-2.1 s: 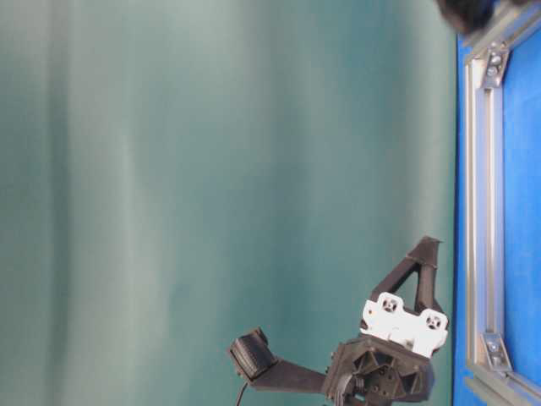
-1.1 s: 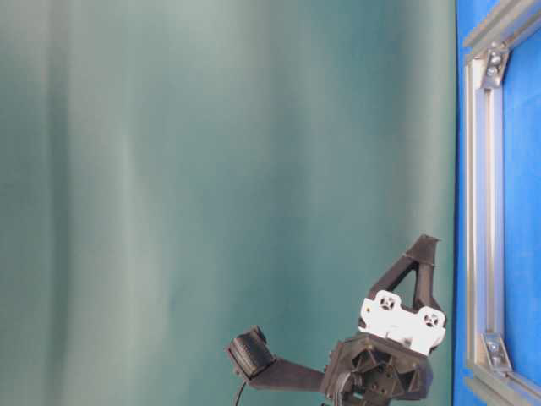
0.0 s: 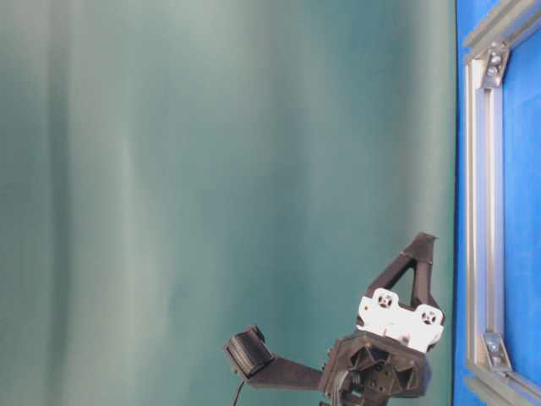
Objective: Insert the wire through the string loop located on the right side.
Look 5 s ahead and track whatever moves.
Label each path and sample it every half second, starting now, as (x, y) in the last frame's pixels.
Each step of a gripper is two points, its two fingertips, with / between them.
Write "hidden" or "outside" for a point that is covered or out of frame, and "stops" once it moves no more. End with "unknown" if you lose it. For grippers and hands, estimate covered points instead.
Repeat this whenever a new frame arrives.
left gripper: (431, 235)/(428, 234) (430, 234)/(427, 233) (430, 234)/(427, 233) (430, 234)/(427, 233) (431, 234)/(427, 233) (430, 232)/(427, 231) (452, 220)/(447, 219) (505, 213)/(497, 210) (513, 158)/(505, 155) (489, 39)/(481, 36) outside

